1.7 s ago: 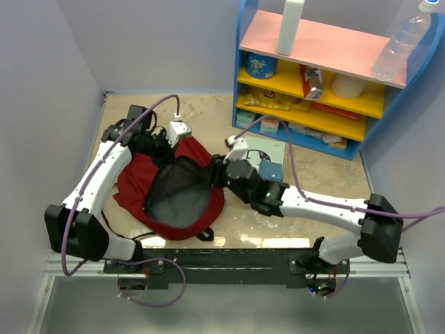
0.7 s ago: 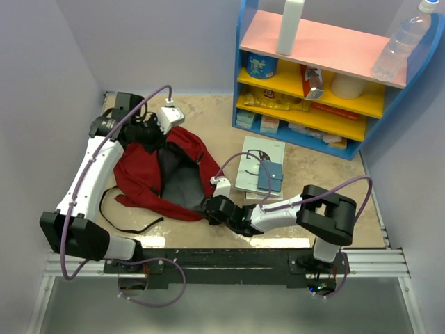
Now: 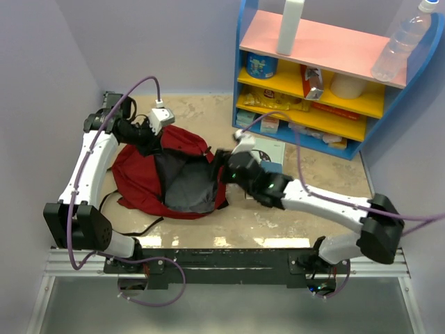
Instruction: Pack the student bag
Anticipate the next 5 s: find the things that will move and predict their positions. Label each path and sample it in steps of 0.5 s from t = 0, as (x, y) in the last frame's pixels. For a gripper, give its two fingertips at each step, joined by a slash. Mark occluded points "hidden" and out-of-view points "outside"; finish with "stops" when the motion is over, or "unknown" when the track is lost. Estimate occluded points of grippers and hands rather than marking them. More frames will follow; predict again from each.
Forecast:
small blue wallet: (270, 176) (270, 176) (271, 174) (272, 173) (260, 175) (226, 180) (202, 181) (189, 179) (186, 180) (182, 177) (179, 178)
robot's left gripper: (163, 151)/(163, 151) (169, 155)/(169, 155) (169, 154)/(169, 154) (169, 154)/(169, 154) (170, 153)/(170, 153) (167, 138)/(167, 138) (175, 153)/(175, 153) (178, 141)/(178, 141) (180, 140)/(180, 140) (182, 150)/(182, 150) (182, 151)/(182, 151)
robot's right gripper: (207, 167)/(223, 167) (261, 168)/(284, 176) (267, 177)/(288, 185) (278, 176)/(279, 177) (283, 176)/(283, 176) (245, 165)/(246, 165) (210, 186)/(211, 186) (199, 178)/(199, 178) (199, 176)/(199, 176) (190, 174)/(191, 175) (185, 174)/(186, 174)

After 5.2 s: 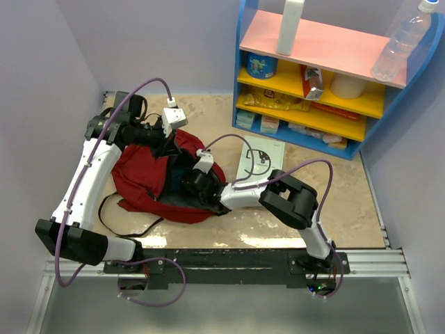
red backpack: (168, 177) (169, 180) (169, 179) (169, 179) (172, 179) (178, 178) stops
small blue wallet: (178, 180) (176, 191) hidden hidden hidden hidden hidden hidden hidden hidden hidden
pale grey-green book: (260, 166) (260, 166) (260, 166) (260, 166) (260, 166) (260, 166) (260, 166) (260, 166) (251, 161) stops
robot's left gripper: (181, 151)/(181, 151) (182, 151)/(182, 151) (182, 151)/(182, 151) (182, 151)/(182, 151) (183, 154)/(183, 154) (201, 153)/(201, 153) (208, 154)/(208, 154) (205, 154)/(205, 154) (202, 153)/(202, 153) (202, 152)/(202, 152) (214, 150)/(214, 150)
robot's right gripper: (181, 180)/(181, 180) (186, 193)/(186, 193) (184, 186)/(184, 186) (170, 182)/(184, 184) (179, 165)/(203, 162) (258, 152)/(281, 160) (274, 162)/(293, 171) (271, 161)/(280, 166) (280, 161)/(280, 161) (283, 164)/(289, 169) (275, 163)/(284, 169)

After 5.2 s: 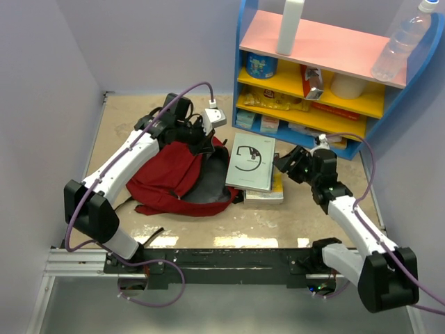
pale grey-green book: (251, 161) (251, 161) (251, 161) (250, 162) (250, 163) (250, 163) (250, 163) (250, 163) (259, 169) (264, 170) (265, 170)
robot's left gripper: (215, 150)/(215, 150) (213, 152)/(213, 152) (211, 153)/(211, 153) (209, 155)/(209, 155) (209, 156)/(209, 156) (194, 151)/(194, 151) (186, 155)/(186, 155) stops
robot's right gripper: (274, 162)/(283, 168) (267, 141)/(277, 147) (265, 135)/(274, 140) (268, 133)/(271, 135) (283, 135)/(283, 135) (234, 140)/(244, 140) (218, 152)/(227, 151) (221, 151)/(230, 149) (235, 149)/(243, 148) (242, 141)/(266, 144) (283, 159)/(303, 173)

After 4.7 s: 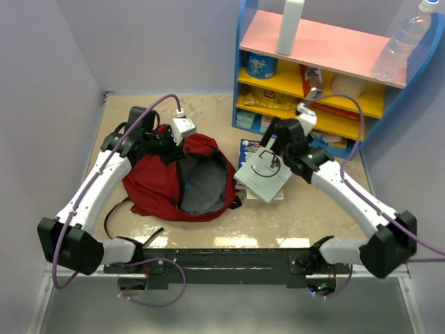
red backpack: (179, 177) (179, 177) (179, 177) (179, 177) (178, 177) (176, 176) (176, 176) (177, 177) (178, 175) (178, 170) (176, 168)
pale grey-green book: (265, 170) (265, 170) (270, 170) (268, 165) (265, 168) (248, 174) (221, 185) (195, 183) (185, 177) (180, 170) hidden
robot's left gripper: (186, 156)/(186, 156) (187, 156)/(187, 156) (187, 155)/(187, 155) (187, 155)/(187, 155) (187, 154)/(187, 154) (188, 144)/(188, 144) (189, 144)/(189, 144) (193, 149)/(193, 149) (198, 156)/(198, 156) (195, 157)/(195, 157) (199, 151)/(199, 151)
robot's right gripper: (266, 138)/(289, 148) (284, 162)/(302, 177) (281, 165)/(290, 178) (280, 166)/(284, 173) (282, 162)/(283, 164) (258, 167)/(260, 169) (228, 172)/(231, 174) (203, 167)/(206, 168) (194, 159)/(197, 161) (198, 152)/(201, 154) (182, 147)/(185, 149)

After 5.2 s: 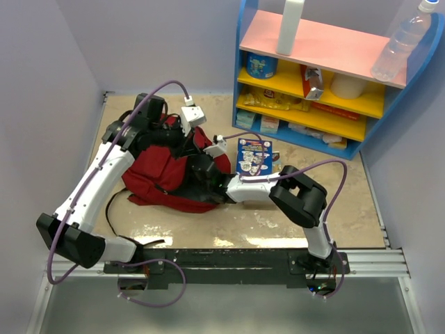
blue illustrated book: (254, 164) (254, 164) (254, 164) (254, 164) (254, 164) (254, 164) (260, 167) (268, 170) (272, 171) stops
robot's right gripper: (179, 148)/(182, 150) (181, 151)/(197, 159) (235, 147)/(254, 155) (255, 153)/(277, 161) (231, 136)/(255, 139) (235, 150)/(259, 150) (244, 154)/(267, 156) (255, 154)/(279, 158) (256, 155)/(280, 159) (282, 147)/(302, 159) (279, 159)/(295, 173)

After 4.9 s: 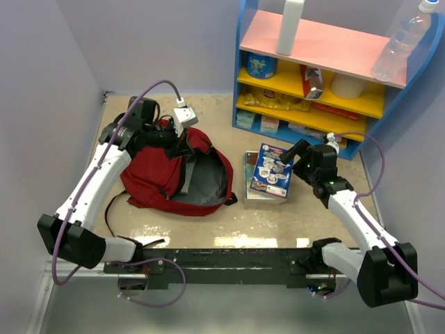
blue illustrated book: (272, 171) (272, 171) (269, 169) (273, 166) (256, 169) (230, 185) (210, 183) (192, 171) (177, 169) (175, 169) (179, 171)
robot's right gripper: (280, 156)/(297, 169) (275, 165)/(289, 179) (282, 166)/(285, 171) (287, 161)/(289, 164) (267, 159)/(268, 161) (236, 174)/(237, 176) (217, 171)/(219, 173) (197, 152)/(199, 154) (187, 157)/(191, 159) (180, 151)/(197, 162) (197, 168)/(199, 168)

